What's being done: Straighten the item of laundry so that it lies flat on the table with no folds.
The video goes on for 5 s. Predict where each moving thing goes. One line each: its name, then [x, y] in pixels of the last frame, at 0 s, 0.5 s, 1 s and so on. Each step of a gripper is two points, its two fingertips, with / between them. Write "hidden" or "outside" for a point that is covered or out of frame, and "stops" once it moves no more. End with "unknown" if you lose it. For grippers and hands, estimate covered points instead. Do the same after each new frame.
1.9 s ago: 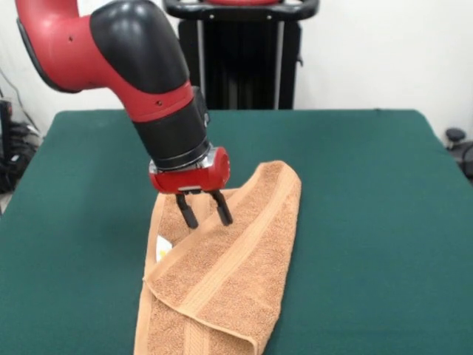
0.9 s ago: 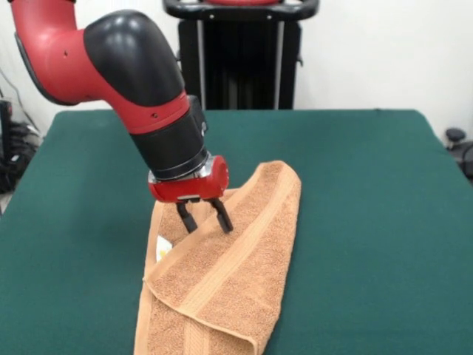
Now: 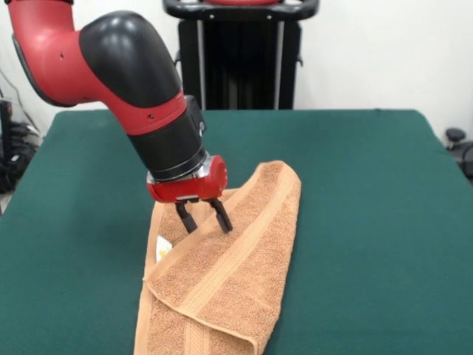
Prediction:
orange towel: [220, 265] [221, 265] [221, 265] [221, 265] [222, 265] [222, 265] [223, 265] [224, 265] [226, 265] [235, 265] [245, 264]
gripper: [225, 233]/[201, 234] [214, 234]/[214, 234] [215, 235]/[215, 235] [219, 235]/[219, 235] [238, 232]/[238, 232] [273, 228]/[273, 228] [285, 225]/[285, 225] [288, 227]/[288, 227] [301, 226]/[301, 226] [310, 222]/[310, 222] [330, 218]/[330, 218]

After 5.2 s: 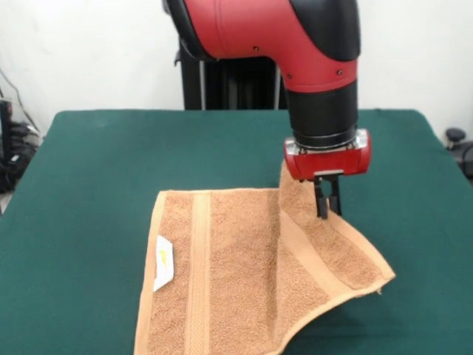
orange towel: [249, 264] [253, 265] [258, 262] [268, 260] [282, 262] [281, 263] [281, 263] [283, 267] stops
gripper: [333, 218]/[333, 218] [342, 218]/[342, 218] [343, 218]/[343, 218] [364, 213]/[364, 213] [385, 214]/[385, 214] [380, 221]/[380, 221] [379, 222]/[379, 222] [400, 224]/[366, 218] [413, 227]/[378, 221] [394, 227]/[359, 221] [313, 212]/[282, 206]

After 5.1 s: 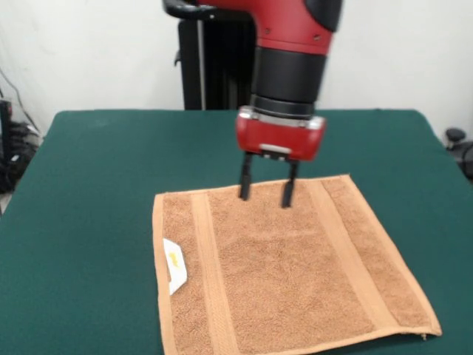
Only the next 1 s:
gripper: [280, 208]/[249, 202] [251, 203]/[221, 197] [244, 201]/[215, 195]

